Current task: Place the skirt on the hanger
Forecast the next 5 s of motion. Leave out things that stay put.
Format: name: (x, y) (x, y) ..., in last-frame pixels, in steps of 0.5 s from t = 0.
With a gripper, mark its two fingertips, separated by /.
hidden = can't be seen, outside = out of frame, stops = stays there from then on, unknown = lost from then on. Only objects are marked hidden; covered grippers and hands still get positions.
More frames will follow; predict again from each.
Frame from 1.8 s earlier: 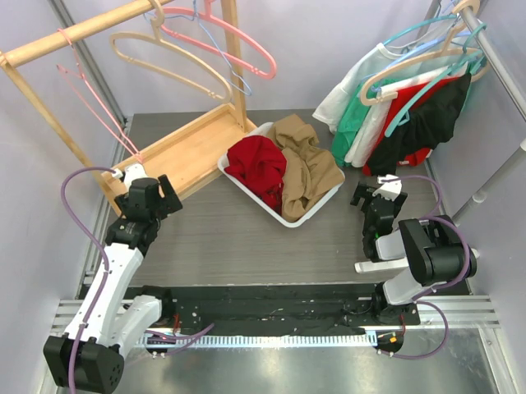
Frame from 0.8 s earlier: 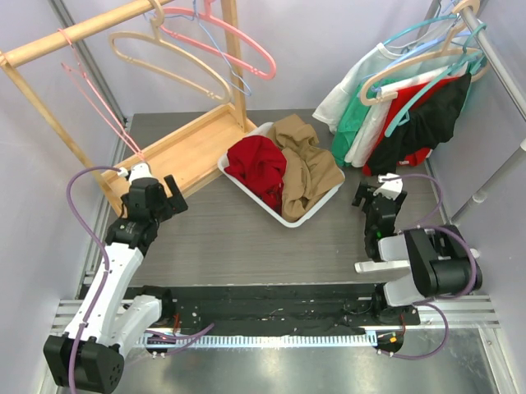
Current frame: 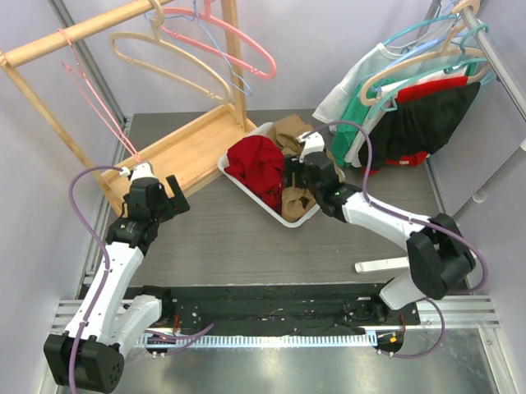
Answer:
red skirt: (258, 168) (258, 168) (257, 169) (256, 167) (252, 159) (248, 168) (245, 193) (245, 203) stops
robot's left gripper: (155, 211)/(183, 199) (156, 212)/(184, 200) (157, 212)/(184, 200) (158, 212)/(186, 201) (172, 206)/(198, 198) (180, 195)/(204, 193) (180, 190)/(204, 193) (197, 206)/(216, 207) (229, 220)/(245, 223) (215, 204)/(227, 205) (223, 196)/(223, 197)
robot's right gripper: (286, 171)/(307, 167) (265, 172)/(285, 164) (260, 180)/(281, 171) (267, 175)/(267, 175) (255, 136)/(255, 136) (238, 111)/(239, 111) (243, 143)/(244, 143) (259, 180)/(259, 180) (251, 171)/(252, 170) (251, 173)/(253, 173) (246, 182)/(263, 177)

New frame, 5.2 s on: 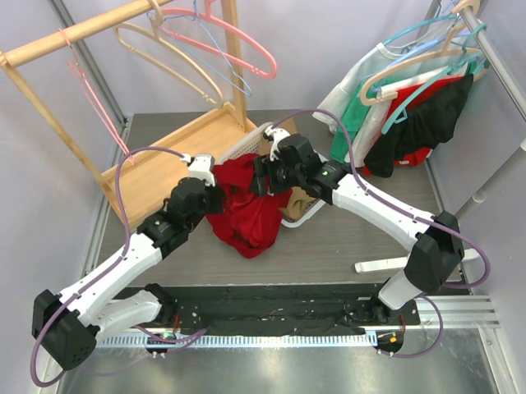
red skirt: (246, 204) (241, 202) (238, 200) (228, 191) (202, 206) (202, 227) (204, 232) stops
robot's left gripper: (222, 191)/(222, 191) (216, 177)/(216, 177) (212, 177)/(213, 177) (176, 170)/(177, 170) (136, 178)/(137, 178) (171, 210)/(172, 209) (184, 217)/(185, 217) (187, 218)/(188, 218) (194, 224)/(195, 224) (195, 229)/(196, 229) (200, 230)/(200, 229)
robot's right gripper: (250, 189)/(268, 183) (266, 221)/(283, 213) (263, 238)/(265, 237) (258, 174)/(259, 173) (249, 156)/(250, 156) (257, 208)/(258, 208) (245, 192)/(270, 178) (198, 120)/(218, 101) (149, 141)/(167, 119) (125, 158)/(144, 134) (162, 98)/(189, 78)

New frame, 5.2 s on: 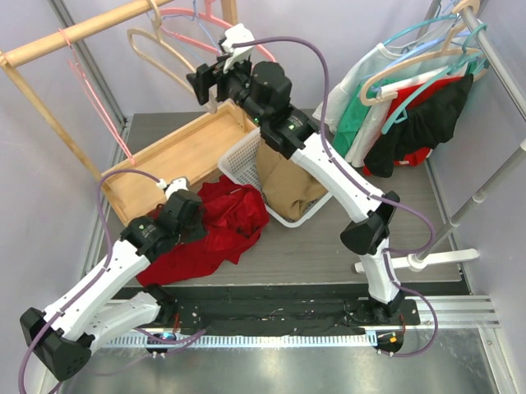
red skirt: (204, 232) (204, 232) (204, 232) (204, 232) (204, 232) (205, 231) (203, 231) (202, 231) (201, 231) (197, 230) (193, 229)
beige plastic hanger: (169, 61) (167, 57) (166, 59) (161, 58) (188, 81) (224, 112) (277, 160) (282, 201) (278, 212) (257, 211) (254, 203)
robot's left gripper: (203, 229)/(204, 228) (207, 224)/(207, 224) (207, 224)/(208, 224) (206, 222)/(207, 222) (205, 219)/(206, 219) (200, 210)/(201, 210) (198, 205)/(199, 205) (198, 196)/(199, 195) (196, 196)/(197, 196) (198, 197)/(199, 196) (193, 204)/(194, 204)
robot's right gripper: (184, 79)/(213, 61) (195, 76)/(221, 58) (191, 92)/(205, 82) (196, 87)/(197, 86) (201, 82)/(203, 81) (249, 113)/(251, 111) (332, 181)/(334, 180) (334, 217)/(335, 215) (327, 223)/(329, 222) (309, 225)/(310, 223) (297, 211)/(298, 210)

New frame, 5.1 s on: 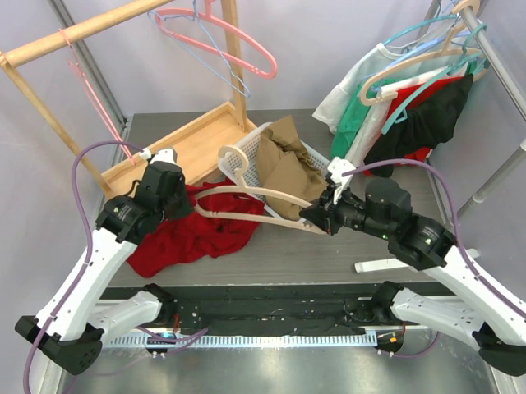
red skirt: (192, 229) (195, 230) (198, 231) (199, 231) (197, 230) (195, 230) (194, 230) (193, 231) (193, 232) (194, 235) (196, 239)
beige plastic hanger: (256, 201) (248, 202) (231, 208) (228, 205) (228, 204) (228, 207) (227, 208) (225, 207) (224, 206) (213, 200) (200, 193)
robot's left gripper: (189, 204)/(190, 204) (192, 200)/(192, 200) (219, 206)/(220, 206) (208, 203)/(228, 206) (185, 181)/(213, 193) (185, 180)/(207, 196) (200, 181)/(210, 199) (203, 187)/(210, 202) (214, 195)/(216, 201) (212, 192)/(218, 196) (196, 190)/(199, 191)
robot's right gripper: (301, 210)/(303, 209) (292, 208)/(293, 206) (271, 220)/(272, 219) (272, 218)/(273, 217) (273, 218)/(274, 217) (275, 222)/(276, 220) (274, 224)/(274, 223) (273, 220)/(273, 219) (270, 211)/(271, 210) (271, 193)/(285, 178) (282, 199)/(301, 187)

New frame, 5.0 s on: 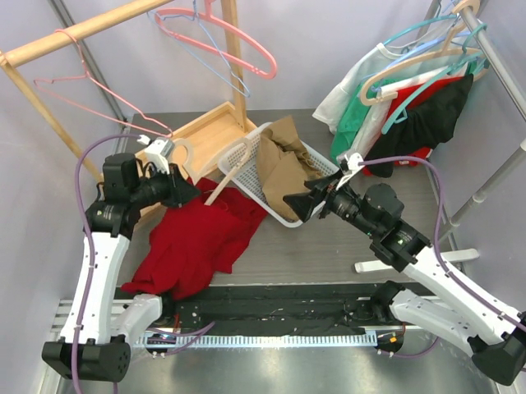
red skirt: (196, 239) (197, 244) (197, 250) (199, 248) (210, 236) (212, 234) (215, 229) (221, 220) (227, 218) (231, 231) (237, 233)
beige plastic hanger: (201, 193) (202, 200) (206, 209) (206, 208) (208, 206) (210, 203) (214, 190) (221, 174) (226, 180) (228, 204) (228, 214)
robot's left gripper: (197, 190)/(200, 190) (199, 198)/(201, 199) (201, 211)/(204, 213) (200, 209)/(203, 211) (202, 208)/(204, 210) (203, 209)/(205, 211) (209, 199)/(211, 200) (218, 177)/(220, 178) (223, 182)/(225, 184) (225, 208)/(226, 210) (225, 215)/(226, 217)
robot's right gripper: (284, 196)/(304, 183) (254, 225)/(270, 218) (248, 226)/(264, 222) (269, 233)/(269, 233) (269, 173)/(269, 173) (273, 162)/(273, 162) (259, 161)/(259, 161) (237, 175)/(237, 175) (239, 190)/(240, 190) (261, 217)/(267, 193) (235, 215)/(234, 193)

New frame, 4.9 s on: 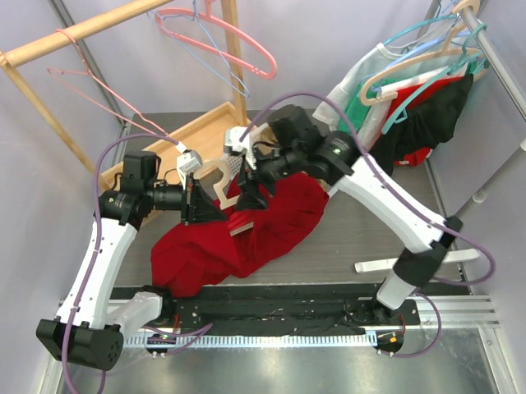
red skirt: (237, 231) (237, 236) (245, 236) (254, 232) (247, 218) (239, 204) (235, 204) (232, 206) (219, 189) (219, 191) (215, 189)
beige plastic hanger: (228, 213) (228, 218) (239, 215) (240, 201) (224, 181) (215, 163) (212, 164) (210, 166) (210, 160) stops
robot's left gripper: (226, 214)/(226, 216) (223, 218)/(224, 220) (210, 206)/(219, 217) (189, 182)/(213, 196) (168, 163)/(196, 163) (182, 171)/(200, 163) (192, 158)/(200, 146) (209, 151)/(212, 147) (215, 145)/(217, 143) (216, 144)/(218, 142) (211, 143)/(213, 141)
robot's right gripper: (235, 209)/(236, 185) (237, 210)/(237, 209) (253, 206)/(253, 204) (256, 194)/(256, 192) (239, 178)/(240, 176) (229, 163)/(230, 162) (225, 165)/(226, 164) (223, 168)/(224, 167) (223, 174)/(236, 158) (246, 199)/(261, 178) (240, 209)/(249, 199)

